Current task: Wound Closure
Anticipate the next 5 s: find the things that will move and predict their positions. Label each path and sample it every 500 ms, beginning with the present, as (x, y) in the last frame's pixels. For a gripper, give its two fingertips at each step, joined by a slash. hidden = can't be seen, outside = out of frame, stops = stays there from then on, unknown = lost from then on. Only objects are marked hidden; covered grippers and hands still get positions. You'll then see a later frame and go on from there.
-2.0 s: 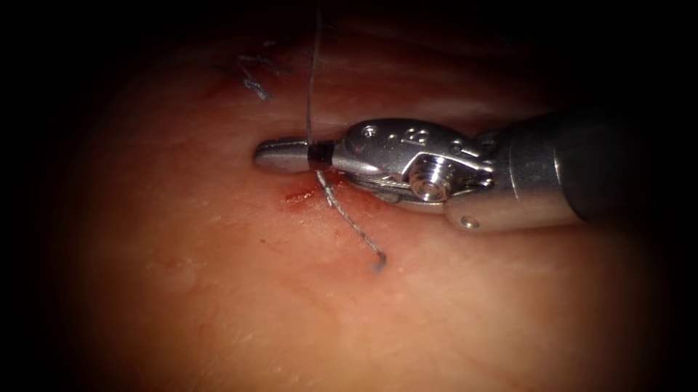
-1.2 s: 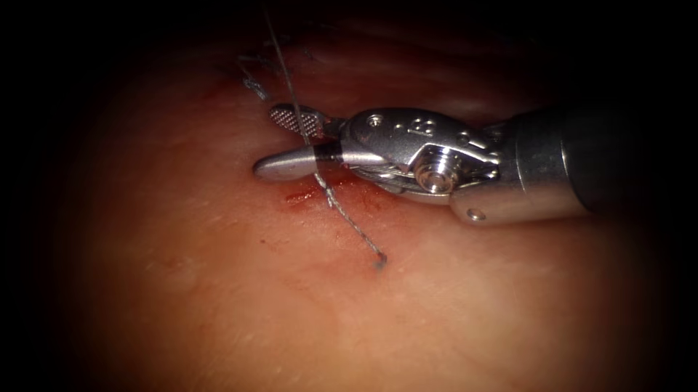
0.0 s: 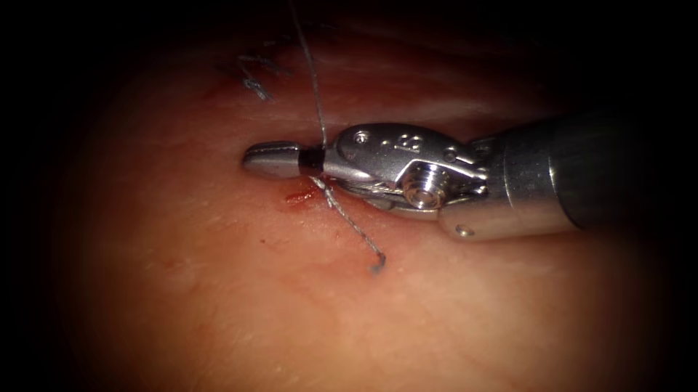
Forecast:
curved suture needle: hidden hidden hidden hidden (227, 117) (131, 169) (134, 167) (134, 167) (134, 167) hidden hidden
long gray suture thread: (313, 71) (342, 68) (357, 68) (380, 75) (398, 74) (404, 90) (365, 82) (356, 94) stops
left gripper: outside outside outside outside (386, 59)/(383, 65) (486, 71)/(483, 77) (442, 11)/(440, 66) (360, 2)/(345, 24) (286, 10)/(275, 119) (376, 140)/(358, 258) (388, 204)/(374, 292)
right gripper: (245, 152)/(242, 163) (324, 125)/(313, 187) (374, 124)/(365, 183) (464, 116)/(457, 170) (583, 98)/(574, 145) (567, 93)/(557, 139) (553, 90)/(546, 139) (544, 91)/(536, 141) (532, 93)/(523, 145) (513, 97)/(503, 151) (506, 98)/(497, 154)

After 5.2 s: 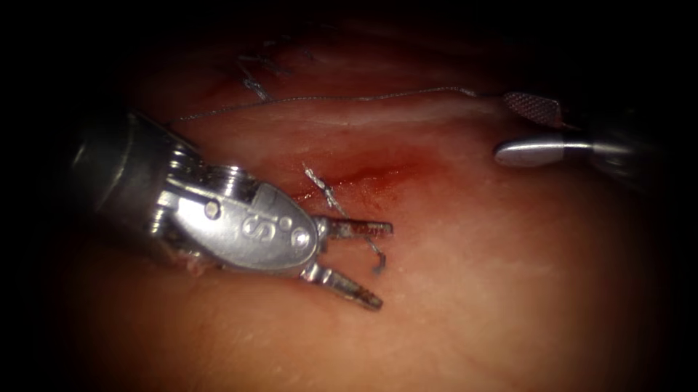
short gray suture tail: (364, 238) (362, 242) (320, 217) (300, 182) (306, 172) (304, 168) (304, 168) (304, 165) (269, 184) (183, 236) (144, 257)
left gripper: (393, 230)/(381, 305) (388, 259)/(387, 272) (323, 186)/(321, 200) (299, 149)/(298, 162) (311, 146)/(309, 159) (310, 148)/(308, 161) (312, 149)/(309, 162) (310, 152)/(308, 165) (274, 179)/(272, 193) (187, 243)/(185, 257) (144, 250)/(142, 261)
right gripper: (503, 99)/(494, 155) (501, 101)/(491, 157) (448, 132)/(445, 205) (348, 139)/(341, 225) (294, 143)/(285, 225) (260, 139)/(247, 219) (249, 139)/(236, 217) (241, 154)/(233, 196) (281, 150)/(276, 179) (390, 112)/(381, 174) (431, 99)/(420, 174)

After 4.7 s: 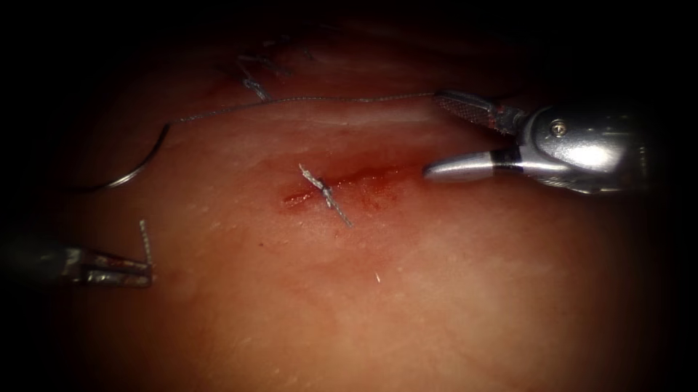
curved suture needle: (134, 167) (135, 167) (137, 167) (144, 173) (186, 152) (274, 106) (358, 103) (367, 109) (371, 118) (361, 123) (351, 127)
long gray suture thread: (354, 97) (354, 97) (354, 97) (350, 110) (363, 95) (406, 39) (436, 35) (450, 41) (464, 50) (482, 56) (500, 63)
short gray suture tail: (148, 257) (140, 257) (132, 256) stops
left gripper: (152, 269)/(150, 282) (139, 237)/(137, 248) (126, 204)/(123, 213) (124, 189)/(120, 199) (163, 167)/(159, 182) (246, 123)/(246, 141) (327, 119)/(332, 138) (335, 125)/(339, 144) (341, 128)/(344, 154) (326, 107)/(329, 168) (311, 87)/(315, 182)
right gripper: (434, 97)/(423, 172) (428, 100)/(418, 175) (422, 103)/(412, 179) (417, 106)/(406, 182) (417, 110)/(405, 187) (426, 107)/(412, 178) (433, 94)/(416, 149) (417, 87)/(399, 135) (385, 85)/(369, 129) (386, 86)/(374, 123) (387, 87)/(380, 117)

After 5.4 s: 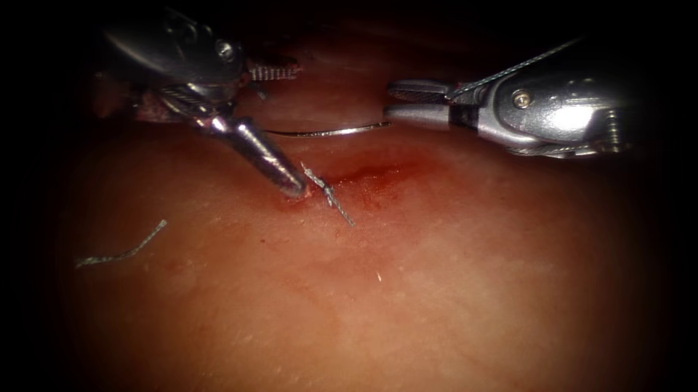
curved suture needle: (344, 131) (351, 152) (335, 148) (318, 144) (315, 139) (331, 138) (346, 137) (359, 137) (361, 139) (375, 125) (412, 97)
long gray suture thread: (515, 68) (532, 70) (522, 70) (513, 70) (493, 66) (470, 55) (448, 44) (430, 35) (432, 37) (440, 42) (489, 35)
left gripper: (299, 71)/(303, 193) (318, 56)/(320, 150) (316, 109)/(318, 163) (313, 162)/(317, 175) (311, 157)/(314, 168) (330, 156)/(334, 167) (350, 156)/(354, 165) (366, 157)/(371, 165) (371, 159)/(375, 167) (369, 145)/(379, 162) (353, 136)/(383, 185)
right gripper: (387, 88)/(384, 112) (376, 118)/(382, 145) (364, 116)/(369, 144) (351, 114)/(357, 143) (374, 59)/(375, 155) (400, 46)/(383, 136) (426, 34)/(391, 118) (438, 25)/(389, 106) (395, 37)/(358, 111) (381, 54)/(374, 81) (415, 36)/(411, 61)

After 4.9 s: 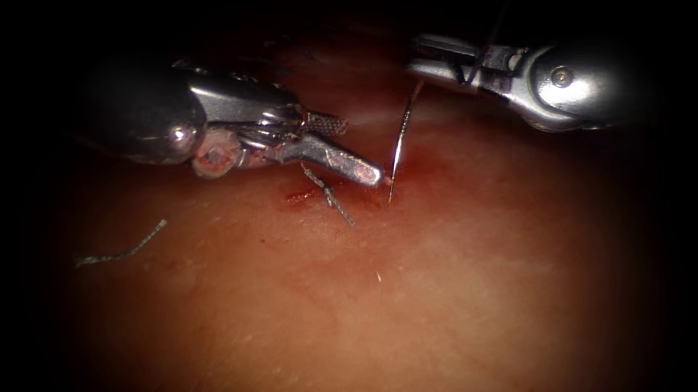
curved suture needle: (410, 105) (420, 66) (398, 76) (388, 82) (377, 88) (367, 95) (362, 107) (361, 109) (359, 125) (357, 143) (353, 138)
long gray suture thread: (491, 38) (483, 22) (474, 30) (468, 38) (462, 45) (454, 51) (448, 60) (446, 62) (445, 75) (443, 90) (416, 76)
left gripper: (347, 126)/(382, 179) (377, 174)/(386, 210) (376, 220)/(389, 244) (374, 225)/(386, 249) (372, 229)/(383, 253) (367, 232)/(377, 256) (359, 232)/(370, 255) (358, 232)/(368, 255) (354, 232)/(364, 255) (357, 232)/(367, 254) (377, 231)/(387, 252)
right gripper: (413, 42)/(409, 68) (421, 12)/(418, 36) (397, 19)/(395, 44) (384, 31)/(383, 56) (371, 44)/(370, 69) (359, 56)/(359, 80) (353, 66)/(354, 90) (352, 69)/(353, 93) (348, 86)/(349, 108) (344, 103)/(345, 126) (337, 93)/(337, 115)

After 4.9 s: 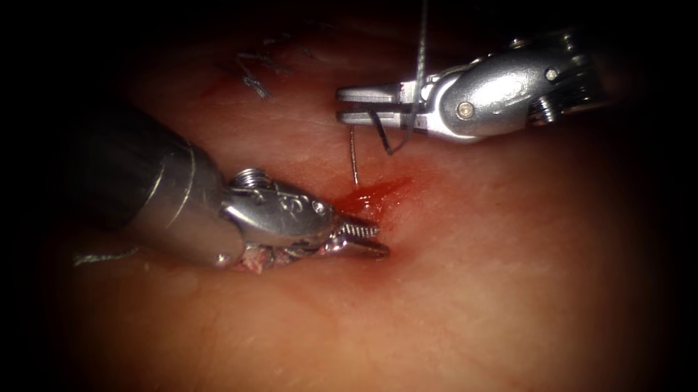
curved suture needle: (353, 137) (353, 142) (345, 149) (337, 150) (339, 160) (349, 186) (356, 193) (372, 216) (360, 179) (361, 171) (362, 169)
long gray suture thread: (421, 78) (398, 68) (377, 63) (364, 54) (345, 46) (316, 50) (311, 48) (246, 127) (303, 56) (321, 47) (327, 46)
left gripper: (378, 230)/(388, 252) (370, 234)/(380, 256) (363, 235)/(372, 256) (359, 237)/(368, 257) (355, 238)/(364, 257) (353, 238)/(362, 258) (353, 240)/(362, 258) (352, 243)/(359, 259) (354, 238)/(363, 260) (370, 213)/(385, 259) (387, 193)/(407, 254)
right gripper: (337, 95)/(337, 117) (336, 88)/(337, 110) (322, 96)/(325, 117) (311, 94)/(313, 113) (308, 103)/(310, 121) (308, 138)/(312, 154) (321, 160)/(324, 173) (326, 189)/(334, 221) (356, 132)/(369, 170) (402, 105)/(415, 141) (412, 113)/(425, 150)

